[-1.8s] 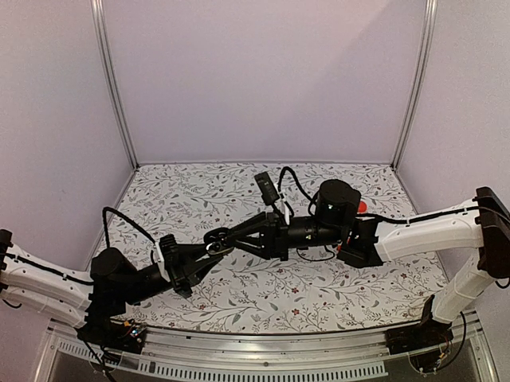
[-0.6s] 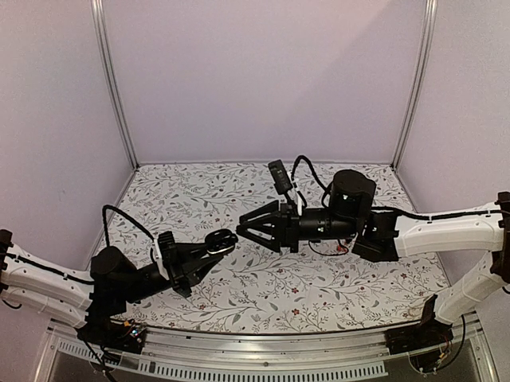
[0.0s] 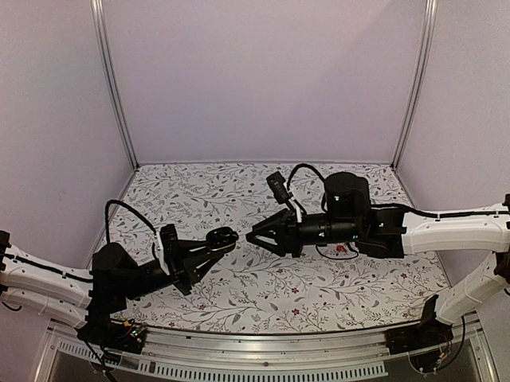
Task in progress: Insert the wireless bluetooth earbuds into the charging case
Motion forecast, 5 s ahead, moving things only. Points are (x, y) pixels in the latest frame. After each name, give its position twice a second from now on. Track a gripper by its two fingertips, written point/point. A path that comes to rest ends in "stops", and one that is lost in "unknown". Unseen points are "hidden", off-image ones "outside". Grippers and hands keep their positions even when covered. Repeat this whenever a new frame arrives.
robot's right gripper: (247, 238)/(253, 230) (242, 236)/(247, 229) (239, 238)/(245, 230) (236, 235)/(242, 228) (239, 238)/(246, 230) (242, 240)/(249, 231) (250, 229)/(254, 224) (248, 237)/(250, 234) (247, 241)/(248, 239) stops

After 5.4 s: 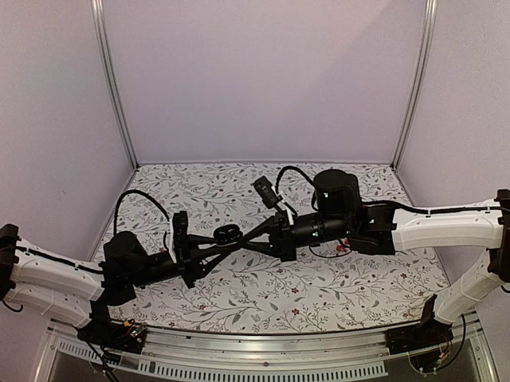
black charging case: (228, 237) (231, 240) (233, 243) (237, 249) (241, 256) (243, 259) (244, 258) (246, 257) (247, 256) (244, 251) (242, 248)
robot's left gripper: (227, 244)/(230, 250) (230, 246)/(232, 252) (232, 248)/(233, 254) (236, 257)/(236, 264) (240, 261)/(239, 268) (241, 263)/(240, 270) (242, 261)/(242, 269) (244, 261)/(244, 268) (245, 260)/(244, 268) (243, 257)/(243, 264) (239, 251)/(240, 258)
robot's right gripper: (239, 245)/(240, 244) (236, 250)/(236, 249) (248, 245)/(247, 233) (261, 254)/(265, 233) (258, 264)/(262, 241) (253, 262)/(258, 241) (251, 259)/(257, 240) (247, 256)/(254, 236) (241, 255)/(249, 234) (262, 225)/(267, 206) (332, 204)/(347, 202)

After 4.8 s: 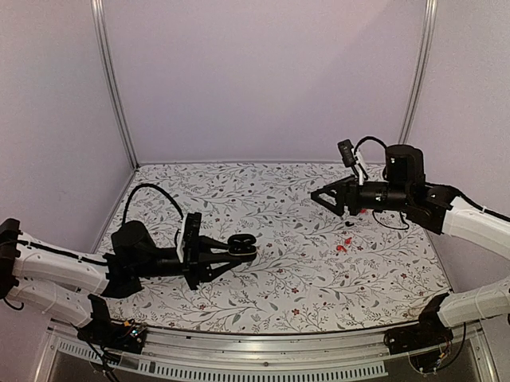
black earbud: (349, 224) (349, 224) (349, 224) (349, 224) (346, 225) (342, 226) (341, 227) (341, 227) (340, 227) (334, 230) (317, 241)
robot's right gripper: (312, 196)/(323, 190) (332, 215)/(348, 211) (338, 221)/(351, 217) (339, 225)/(349, 221) (342, 225)/(349, 222) (340, 225)/(344, 223) (334, 222)/(338, 220) (333, 222)/(345, 220) (333, 226)/(344, 224) (329, 229)/(335, 227) (314, 239)/(319, 237)

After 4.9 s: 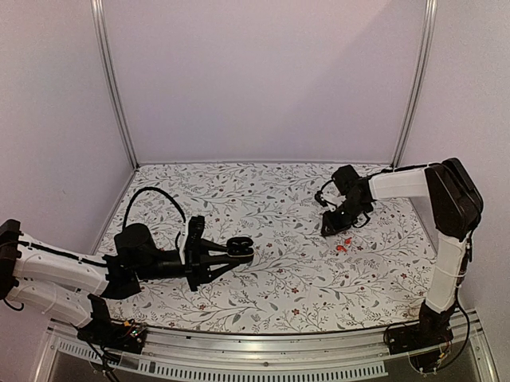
black earbud: (326, 234) (292, 262) (284, 275) stops
robot's right gripper: (322, 234)/(326, 232) (289, 264)/(292, 260) (284, 280)/(290, 272) (282, 280)/(288, 272) (277, 280)/(283, 274) (277, 279)/(282, 274) (286, 275)/(292, 269) (284, 279)/(291, 272) (276, 274)/(282, 267) (279, 274)/(285, 268) (280, 273)/(285, 268)

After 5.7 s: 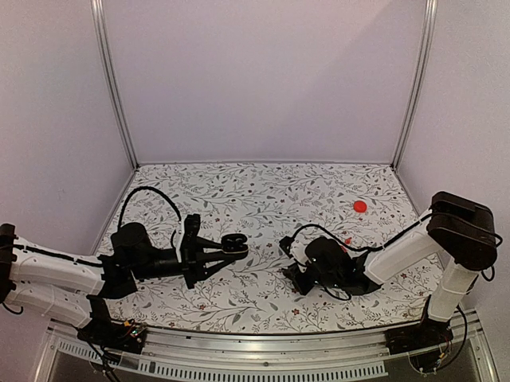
black charging case: (234, 247) (236, 251) (238, 264) (240, 276) (242, 281) (243, 283) hidden (231, 276) (230, 271) (238, 280) (241, 280)
black earbud: (285, 272) (289, 268) (277, 266) (269, 270) hidden hidden hidden (271, 265) (274, 296) (277, 302) (277, 302)
robot's left gripper: (232, 250)/(233, 257) (233, 254)/(235, 261) (233, 266)/(234, 273) (237, 281)/(237, 288) (239, 284)/(239, 293) (241, 287)/(241, 295) (240, 285)/(240, 293) (227, 274)/(228, 282) (227, 271)/(228, 278) (236, 278)/(236, 286) (238, 281)/(237, 289)
robot's right gripper: (285, 274)/(288, 271) (289, 274)/(292, 271) (280, 265)/(282, 260) (271, 278)/(273, 271) (265, 285)/(266, 279) (255, 290)/(256, 284) (260, 281)/(261, 275) (271, 267)/(273, 263) (271, 257)/(278, 243) (249, 281)/(253, 252) (244, 285)/(248, 260)

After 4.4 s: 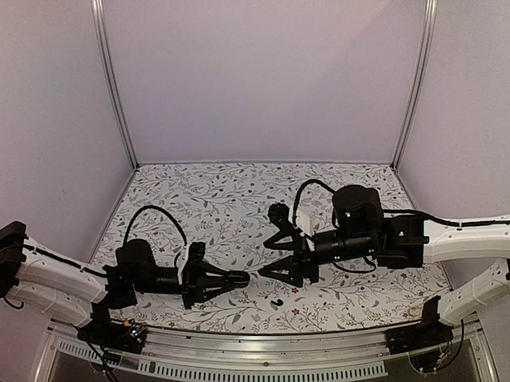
robot's right gripper: (259, 274)/(263, 248) (245, 288)/(249, 262) (245, 280)/(250, 257) (246, 261)/(254, 240) (258, 253)/(266, 230) (247, 275)/(250, 251) (240, 272)/(242, 254) (239, 279)/(241, 255) (239, 284)/(242, 261) (240, 275)/(244, 254) (241, 269)/(245, 248)

